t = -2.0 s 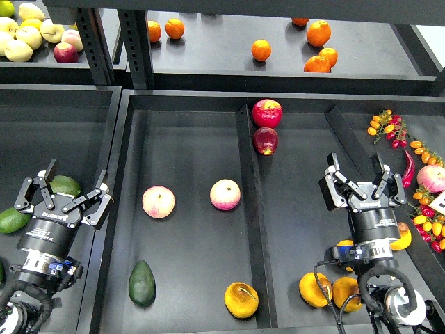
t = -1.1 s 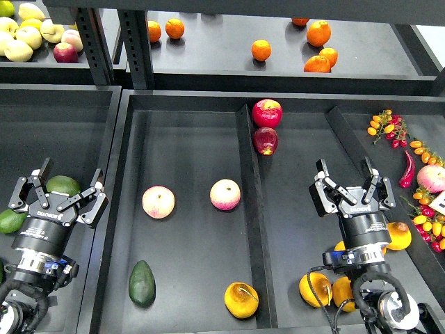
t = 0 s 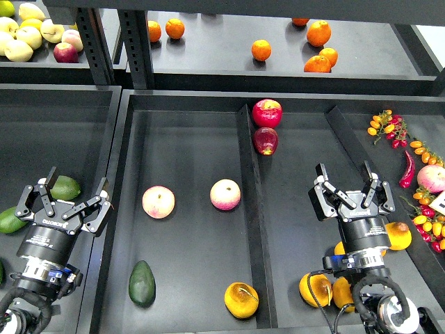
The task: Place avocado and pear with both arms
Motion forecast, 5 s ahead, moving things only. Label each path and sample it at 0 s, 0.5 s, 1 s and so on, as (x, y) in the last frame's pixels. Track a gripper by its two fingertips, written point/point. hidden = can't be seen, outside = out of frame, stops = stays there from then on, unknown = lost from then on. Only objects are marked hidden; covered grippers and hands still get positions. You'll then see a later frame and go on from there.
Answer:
robot's left gripper: (67, 169)/(111, 181) (66, 170)/(111, 182) (66, 173)/(110, 184) (65, 173)/(109, 185) (64, 173)/(108, 184) (67, 175)/(111, 187) (91, 125)/(134, 150) (154, 132)/(165, 179) (174, 202)/(149, 236) (174, 261)/(135, 276) (170, 265)/(131, 274)
robot's right gripper: (359, 169)/(320, 169) (355, 171)/(317, 171) (355, 171)/(317, 172) (355, 171)/(317, 172) (353, 171)/(315, 172) (351, 172)/(313, 173) (351, 172)/(313, 173) (343, 174)/(305, 177) (339, 175)/(302, 178) (354, 165)/(316, 166) (358, 153)/(319, 153)

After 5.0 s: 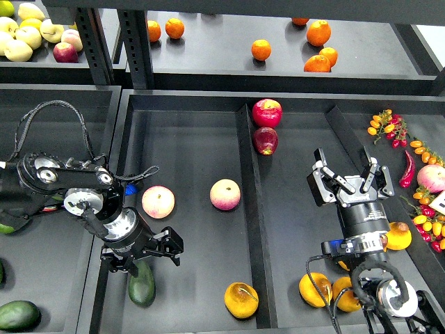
dark green avocado: (142, 284) (142, 284) (142, 284) (142, 284) (142, 284) (142, 284) (143, 284) (148, 271) (143, 217) (92, 212) (66, 218)
robot's left gripper: (170, 264)/(131, 274) (164, 273)/(125, 280) (161, 273)/(122, 279) (157, 279)/(119, 286) (156, 280)/(118, 288) (152, 283)/(120, 290) (148, 282)/(125, 288) (152, 285)/(139, 290) (148, 220)/(135, 224) (93, 210)/(79, 216) (52, 228)/(36, 235)
robot's right gripper: (357, 153)/(319, 153) (357, 148)/(318, 148) (359, 147)/(320, 148) (359, 147)/(320, 148) (359, 148)/(321, 148) (359, 148)/(320, 148) (359, 148)/(320, 149) (359, 148)/(320, 149) (359, 147)/(320, 148) (382, 107)/(342, 104) (381, 106)/(341, 104)

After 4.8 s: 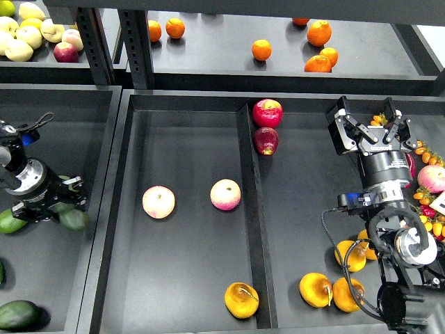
dark green avocado: (69, 214) (61, 223) (53, 233) (45, 240) (46, 239) (53, 242) stops
robot's left gripper: (60, 221)/(45, 228) (43, 225)/(26, 232) (55, 229)/(38, 234) (44, 239)/(26, 244) (50, 234)/(29, 239) (57, 239)/(28, 246) (65, 233)/(25, 242) (53, 174)/(20, 198) (63, 120)/(64, 160) (61, 100)/(91, 139) (43, 128)/(87, 148)
robot's right gripper: (382, 106)/(342, 104) (382, 107)/(342, 104) (383, 109)/(343, 106) (383, 109)/(343, 106) (383, 109)/(343, 106) (381, 109)/(341, 106) (377, 110)/(337, 108) (345, 122)/(307, 124) (315, 152)/(279, 157) (298, 173)/(264, 189) (289, 203)/(262, 231)

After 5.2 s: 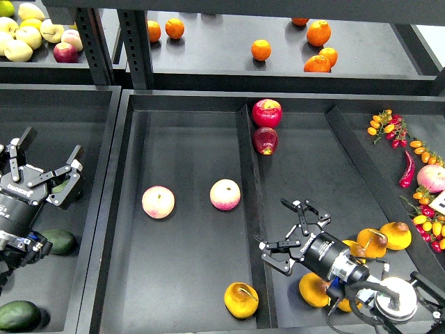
yellow pear: (241, 300) (241, 300) (241, 300) (241, 300) (241, 300) (241, 300) (242, 298) (243, 296) (242, 289) (239, 273) (282, 247)
robot's left gripper: (47, 144)/(89, 160) (72, 157)/(113, 175) (72, 158)/(113, 176) (73, 161)/(114, 179) (74, 162)/(115, 180) (76, 162)/(117, 180) (79, 163)/(119, 182) (81, 166)/(121, 184) (81, 166)/(121, 184) (83, 166)/(123, 185) (89, 168)/(128, 188)
robot's right gripper: (275, 219)/(253, 251) (275, 249)/(268, 291) (264, 252)/(258, 293) (257, 264)/(252, 305) (250, 266)/(246, 307) (250, 273)/(248, 313) (243, 280)/(241, 310) (241, 284)/(240, 293) (241, 282)/(240, 287) (233, 257)/(232, 262) (273, 235)/(271, 239)

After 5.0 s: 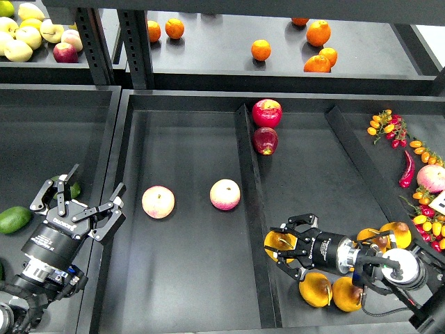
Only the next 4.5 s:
yellow pear: (281, 246) (304, 250) (309, 251) (313, 251) (317, 252) (315, 257) stops
robot's left gripper: (89, 168)/(128, 187) (90, 170)/(129, 190) (90, 170)/(129, 190) (90, 170)/(129, 190) (90, 170)/(129, 190) (92, 172)/(131, 192) (97, 178)/(135, 198) (97, 147)/(136, 168) (74, 142)/(116, 157) (54, 143)/(98, 155)
robot's right gripper: (271, 235)/(270, 239) (300, 239)/(298, 243) (309, 243)/(307, 248) (311, 244)/(307, 255) (317, 235)/(309, 255) (303, 183)/(285, 203) (292, 132)/(260, 153) (284, 130)/(251, 152) (319, 134)/(283, 143) (340, 134)/(302, 143)

